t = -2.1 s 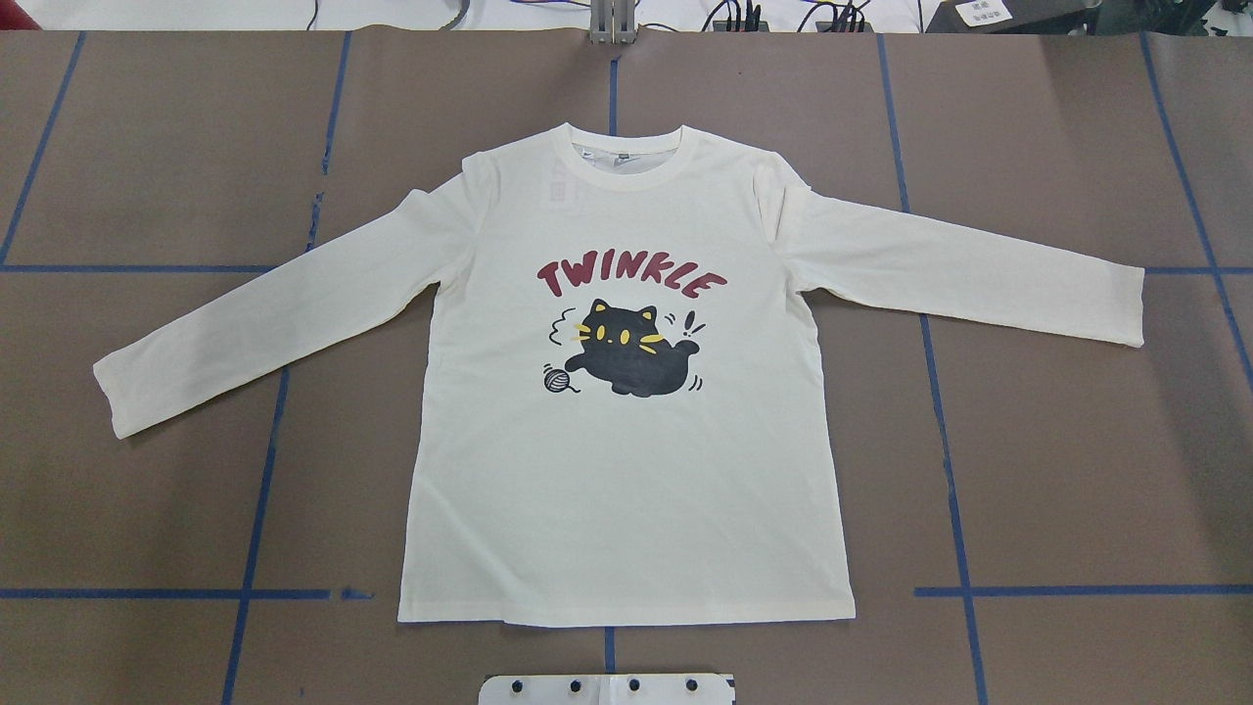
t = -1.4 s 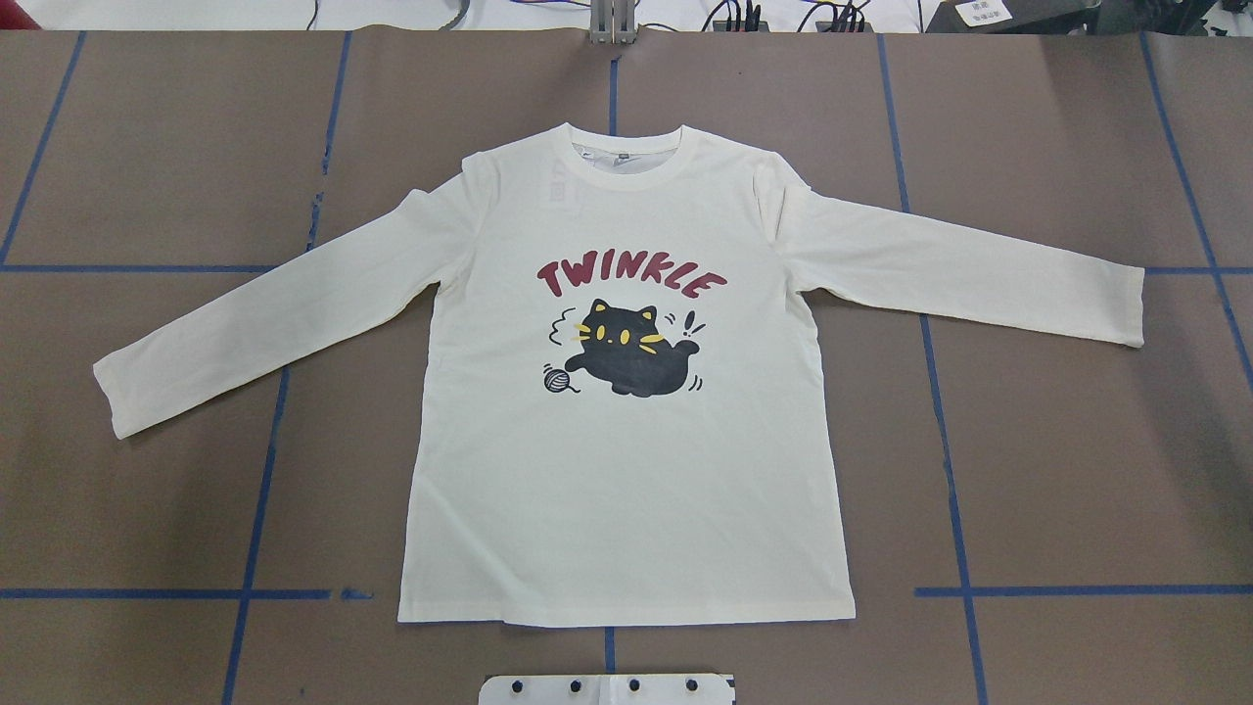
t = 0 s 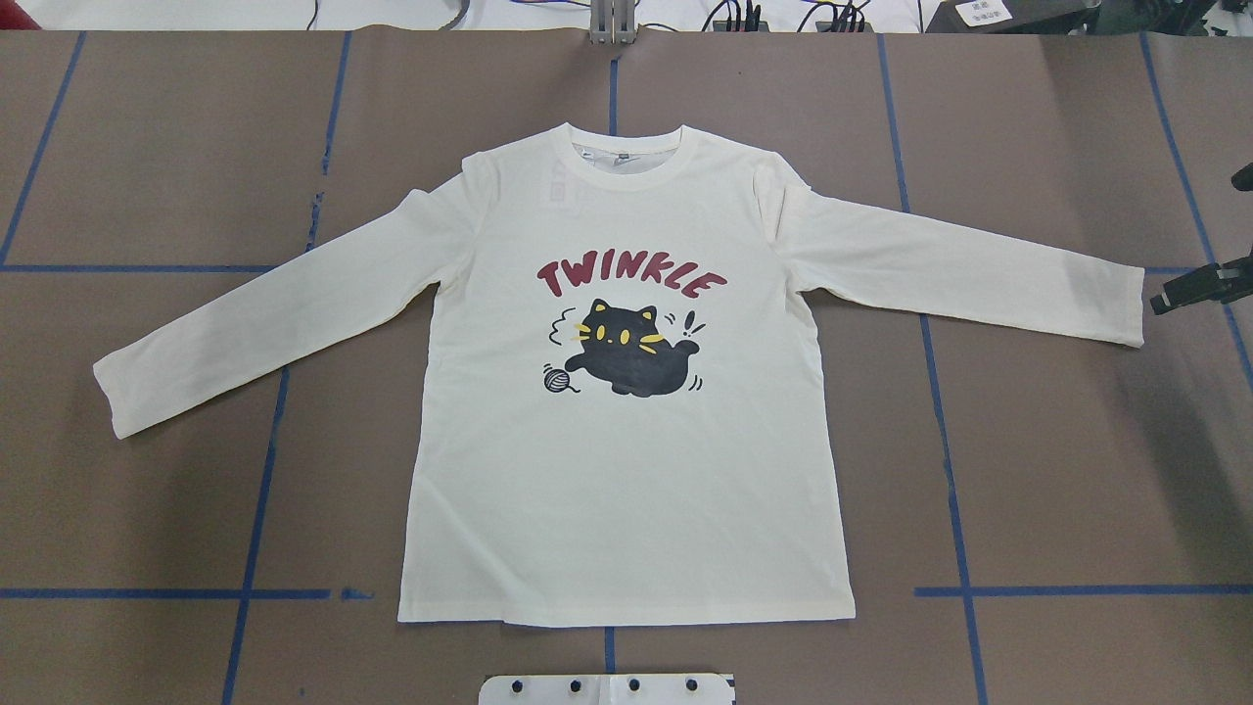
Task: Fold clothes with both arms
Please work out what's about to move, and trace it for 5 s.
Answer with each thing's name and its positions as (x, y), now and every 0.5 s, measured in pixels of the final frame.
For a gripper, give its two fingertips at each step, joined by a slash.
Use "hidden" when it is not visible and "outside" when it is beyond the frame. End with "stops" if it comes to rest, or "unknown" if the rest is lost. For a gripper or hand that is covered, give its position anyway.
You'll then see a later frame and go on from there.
white long-sleeve cat shirt: (619, 372) (619, 372) (619, 372) (620, 372) (621, 372) (622, 372) (622, 370) (615, 370) (604, 371) (592, 373) (591, 376)
robot's right gripper: (1157, 306)/(1218, 296) (1136, 310)/(1196, 301) (1115, 318)/(1174, 307) (1111, 320)/(1170, 308) (1116, 323)/(1164, 313) (1122, 318)/(1145, 313) (1115, 293)/(1117, 293) (1023, 224)/(1025, 223) (812, 139)/(814, 139) (564, 137)/(566, 137) (503, 185)/(505, 186)

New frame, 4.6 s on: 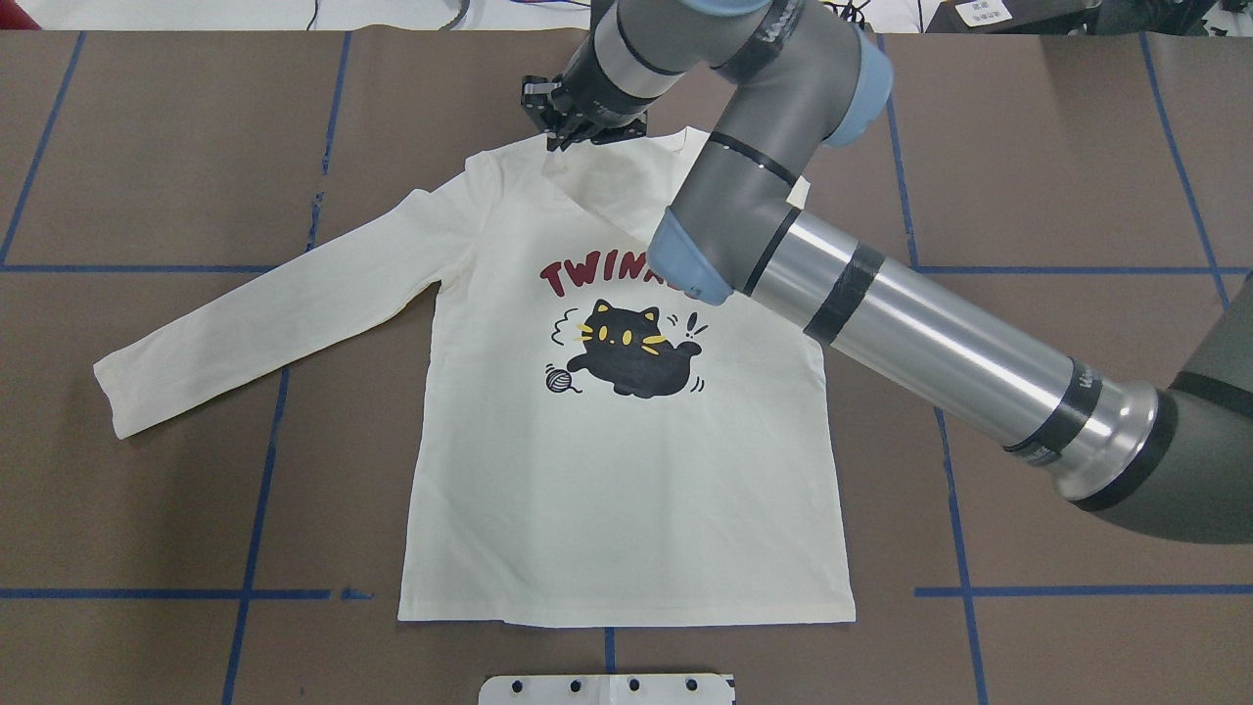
robot's left gripper: outside outside outside outside outside outside/(5, 275) (28, 363)/(99, 336) (64, 402)/(134, 375) stops
robot's right gripper: (553, 147)/(555, 147) (499, 186)/(501, 186) (438, 215)/(457, 218) (393, 231)/(468, 246) (480, 187)/(557, 206) (722, 179)/(801, 181) (943, 196)/(1018, 181) (1020, 220)/(1093, 200) stops

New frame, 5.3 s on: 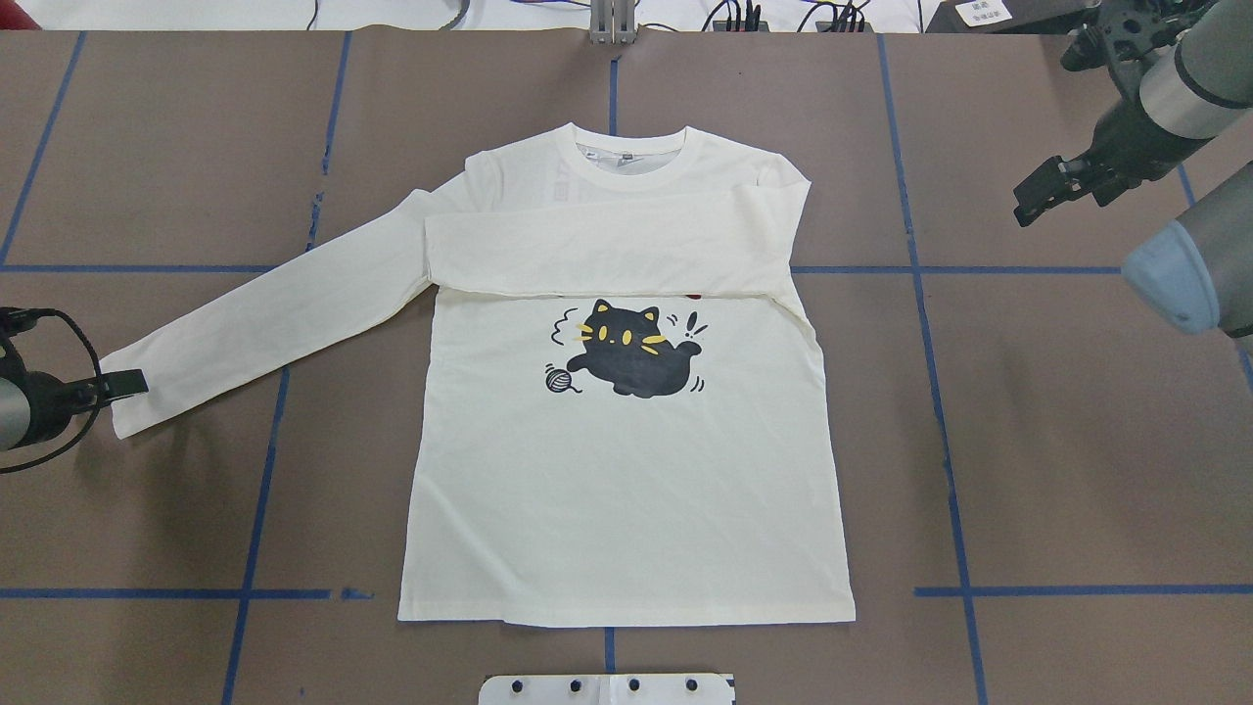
white long-sleeve cat shirt: (591, 378) (591, 378) (590, 379) (588, 382) (588, 382) (600, 380) (609, 378) (621, 382) stops
robot's left gripper: (70, 405)/(141, 385) (78, 404)/(139, 387) (91, 401)/(131, 390) (117, 393)/(119, 393) (141, 375)/(143, 375) (251, 281)/(253, 280) (455, 142)/(457, 141) (674, 108)/(677, 107) (717, 153)/(719, 152) (766, 201)/(793, 188) (712, 217)/(783, 196)
robot's right gripper: (1021, 219)/(1094, 200) (1021, 219)/(1094, 200) (1021, 219)/(1093, 200) (1022, 220)/(1095, 201) (1033, 225)/(1106, 206) (1099, 259)/(1176, 245) (1131, 288)/(1210, 276) (1131, 290)/(1210, 278) (1127, 288)/(1206, 277) (1120, 282)/(1198, 271) (1100, 275)/(1176, 266)

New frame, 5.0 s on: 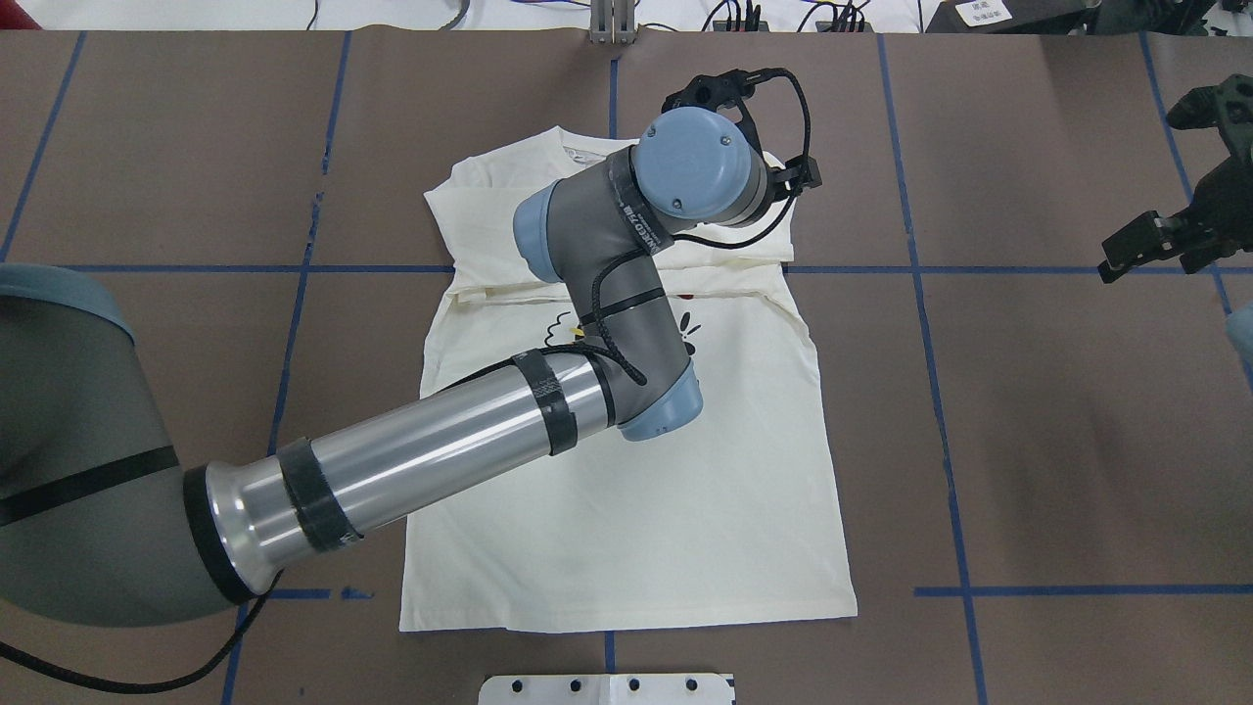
robot's left gripper: (715, 215)/(787, 193) (580, 262)/(652, 261) (420, 310)/(495, 324) (379, 324)/(456, 341) (381, 324)/(458, 340) (384, 324)/(461, 339) (384, 324)/(461, 339) (385, 323)/(462, 339) (385, 323)/(462, 339) (383, 360)/(460, 367) (390, 532)/(463, 514)
robot's right gripper: (1102, 276)/(1178, 267) (1006, 301)/(1080, 303) (874, 431)/(951, 438) (802, 555)/(879, 564) (802, 581)/(878, 591) (805, 585)/(881, 596) (810, 594)/(856, 601) (814, 597)/(850, 603) (827, 598)/(830, 598) (822, 590)/(824, 590) (826, 560)/(828, 560)

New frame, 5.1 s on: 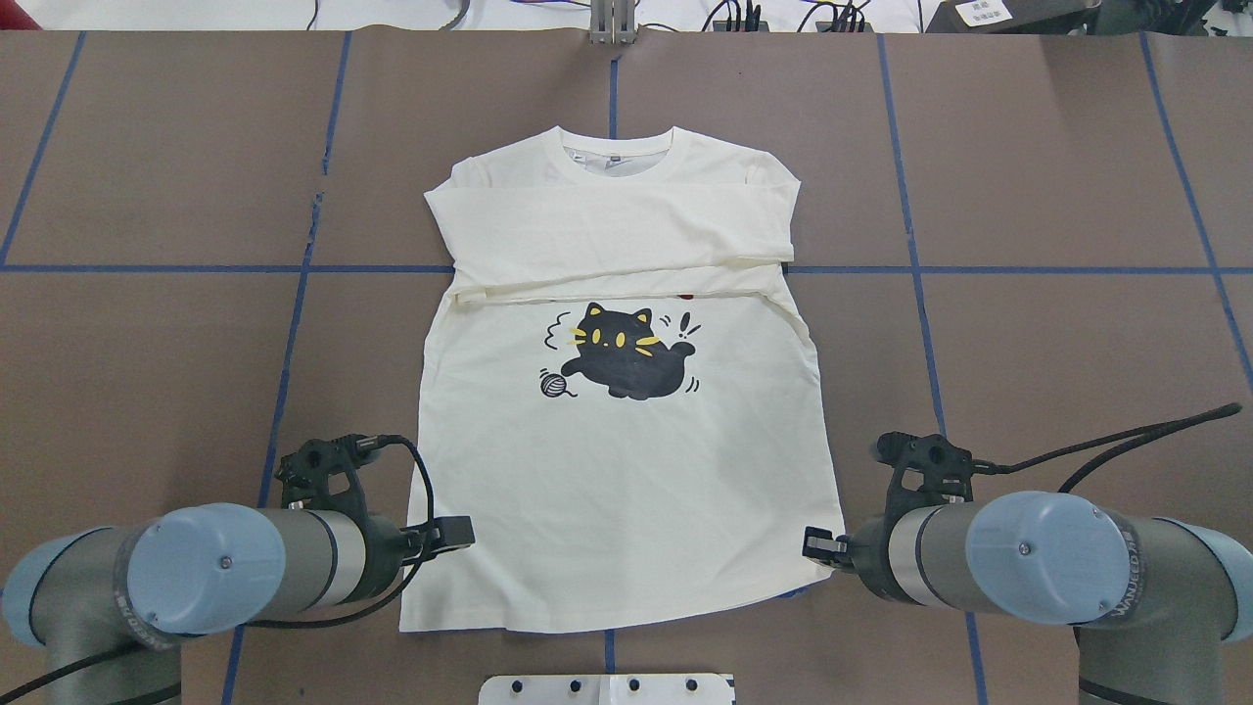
white long-sleeve cat shirt: (621, 386) (621, 386) (621, 386) (621, 386) (621, 386) (621, 386) (620, 396) (624, 449) (632, 504) (628, 485) (624, 432)
robot's left gripper: (390, 558)/(463, 536) (371, 612)/(446, 587) (373, 628)/(446, 606) (382, 627)/(440, 609) (390, 624)/(427, 613) (409, 618)/(411, 617) (409, 617)/(412, 616) (341, 674)/(344, 674) outside (345, 692)/(348, 692) (343, 550)/(346, 550)
robot's right gripper: (826, 556)/(828, 557) (826, 554)/(828, 554) (826, 554)/(828, 554) (826, 553)/(828, 554) (827, 551)/(830, 552) (830, 550)/(832, 550) (839, 554)/(841, 555) (914, 626)/(916, 626) outside (900, 589)/(903, 590) (904, 430)/(906, 431)

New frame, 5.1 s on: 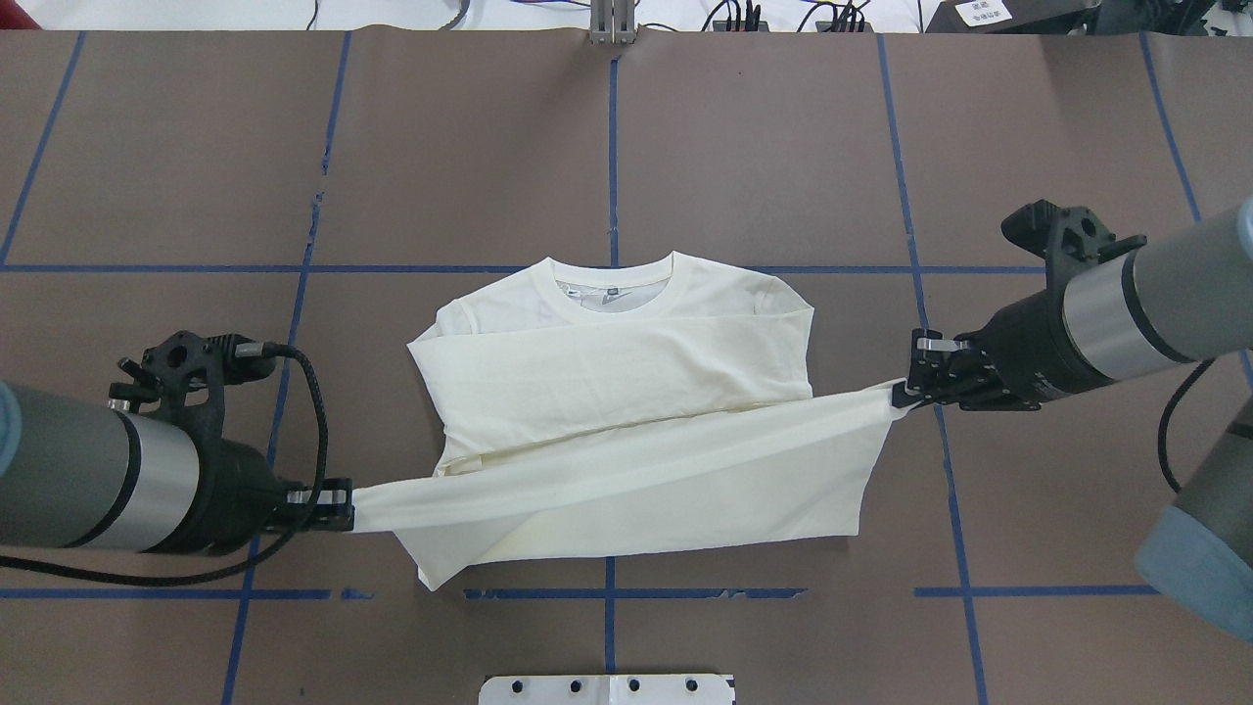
white long-sleeve cat shirt: (623, 419) (626, 406) (625, 398) stops
robot's left gripper: (350, 509)/(353, 509) (377, 371)/(379, 371) (398, 330)/(400, 329) (400, 313)/(402, 313) (402, 306)/(404, 306) (411, 304)/(413, 303) (404, 306)/(440, 293) (385, 297)/(456, 271) stops
robot's right gripper: (893, 396)/(895, 397) (846, 325)/(848, 326) (826, 282)/(828, 283) (828, 272)/(830, 273) (823, 267)/(824, 267) (808, 267)/(810, 268) (791, 259)/(834, 277) (779, 293)/(846, 320) (780, 396)/(849, 419) (804, 446)/(874, 467) (801, 462)/(869, 481)

